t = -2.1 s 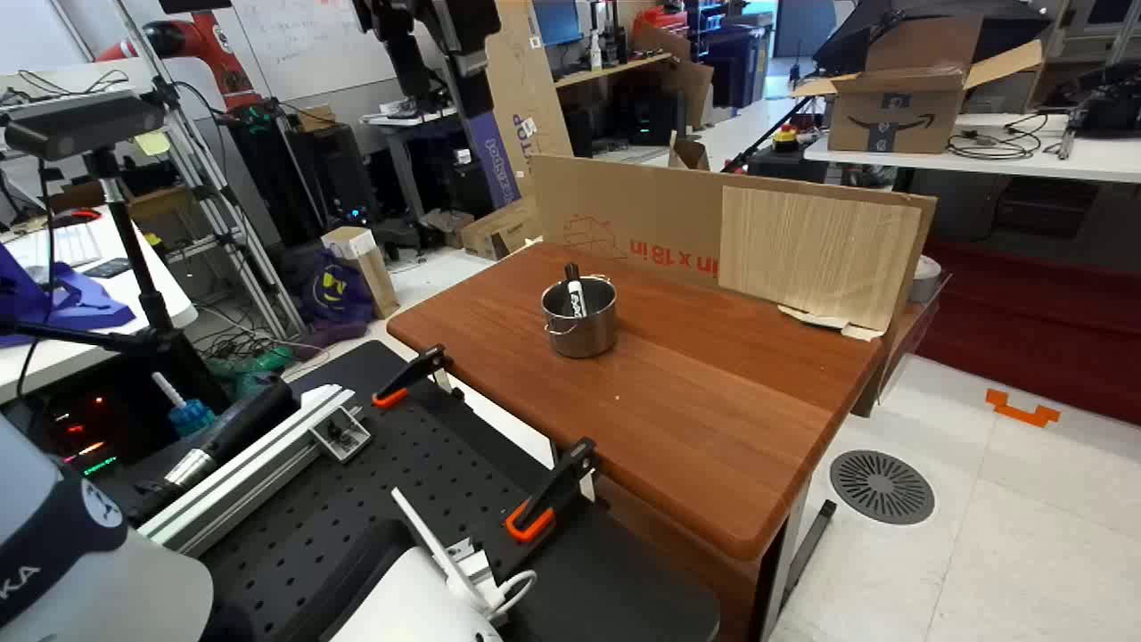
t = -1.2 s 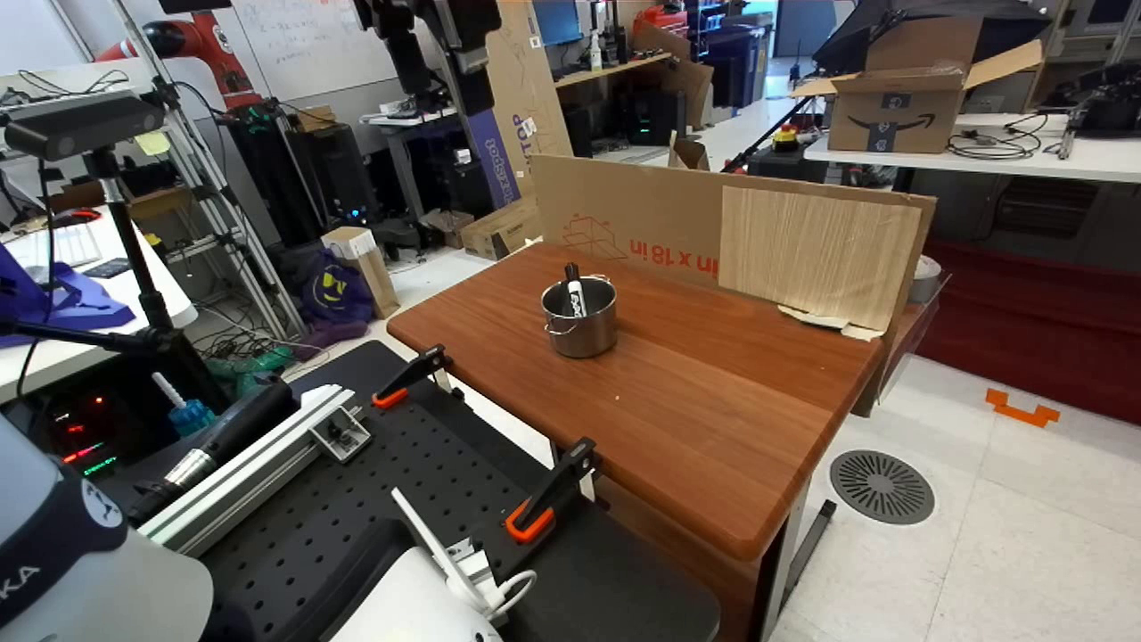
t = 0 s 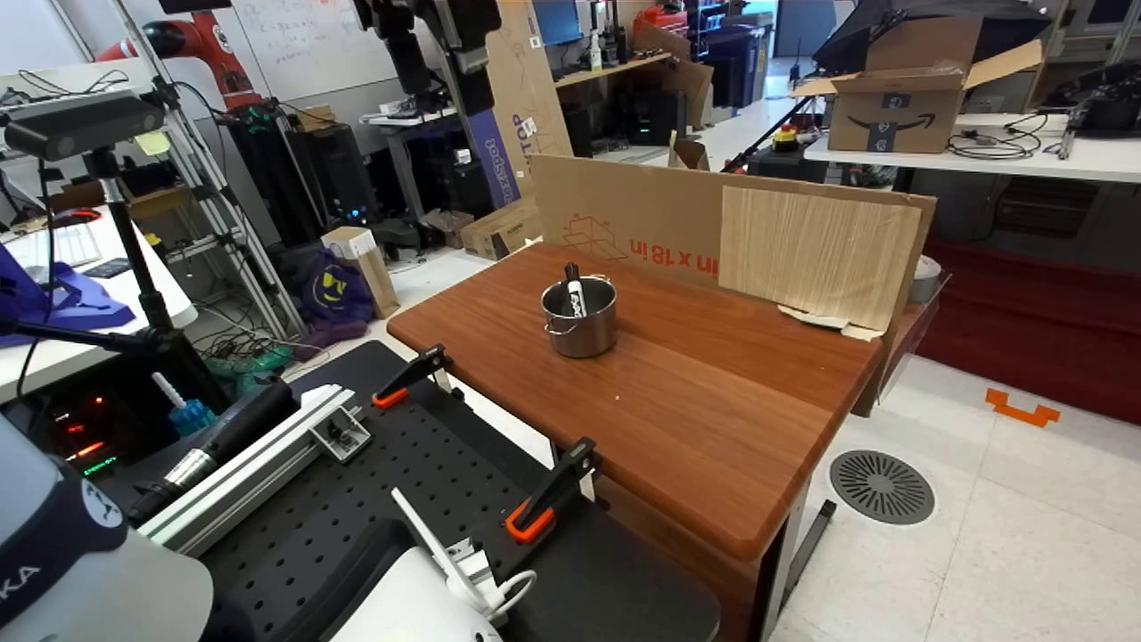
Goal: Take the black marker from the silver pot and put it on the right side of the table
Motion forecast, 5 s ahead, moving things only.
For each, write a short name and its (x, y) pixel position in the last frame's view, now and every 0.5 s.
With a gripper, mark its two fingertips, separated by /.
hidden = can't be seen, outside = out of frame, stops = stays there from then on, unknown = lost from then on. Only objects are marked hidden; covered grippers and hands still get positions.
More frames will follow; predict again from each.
gripper: (479, 110)/(422, 93) (479, 111)/(422, 93) (491, 119)/(426, 108) (542, 135)/(468, 141) (611, 152)/(533, 175) (603, 181)/(535, 207) (579, 202)/(515, 222) (606, 213)/(538, 228) (611, 237)/(543, 247) (611, 259)/(545, 268) (603, 272)/(553, 279)

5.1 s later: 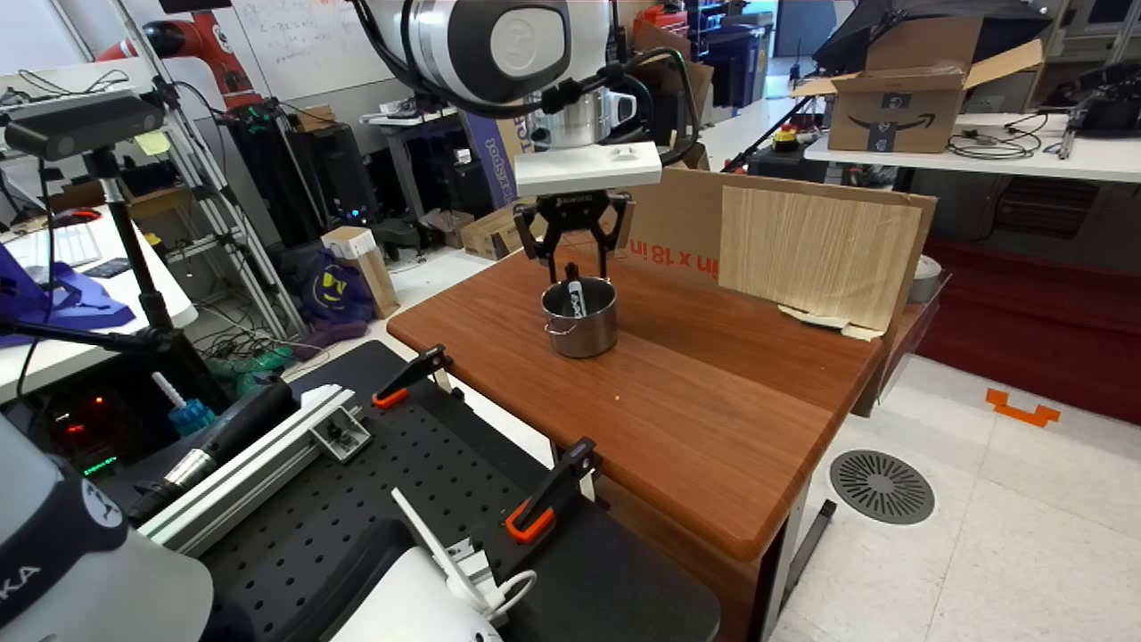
black and white marker: (578, 303) (578, 303) (587, 303) (585, 296) (593, 257) (640, 225) (693, 205) (705, 244) (694, 284) (688, 314) (701, 324)
gripper: (601, 274)/(555, 280) (605, 275)/(560, 281) (591, 278)/(578, 279) (590, 271)/(576, 273) (593, 229)/(579, 231) (636, 177)/(620, 181) (685, 172)/(670, 179) (691, 214)/(678, 222) (679, 261)/(667, 268) (672, 288)/(661, 293) (687, 306)/(676, 312)

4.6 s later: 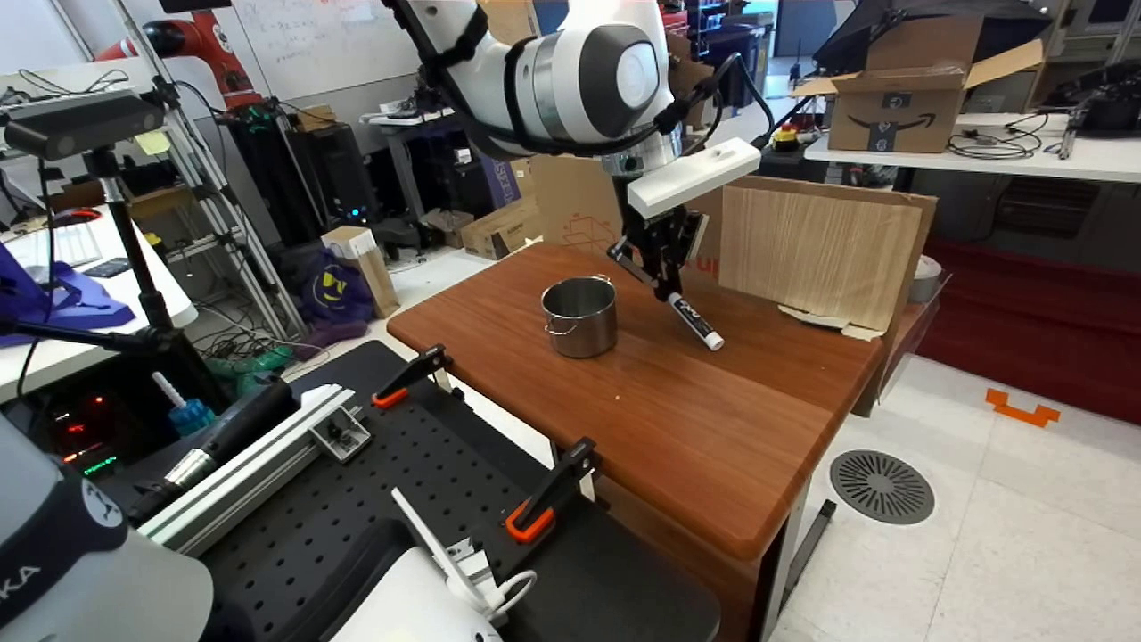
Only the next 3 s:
gripper: (675, 292)/(664, 298) (688, 308)/(677, 313) (698, 305)/(671, 318) (713, 289)/(659, 314) (710, 267)/(655, 293) (679, 257)/(619, 281) (679, 258)/(619, 282)

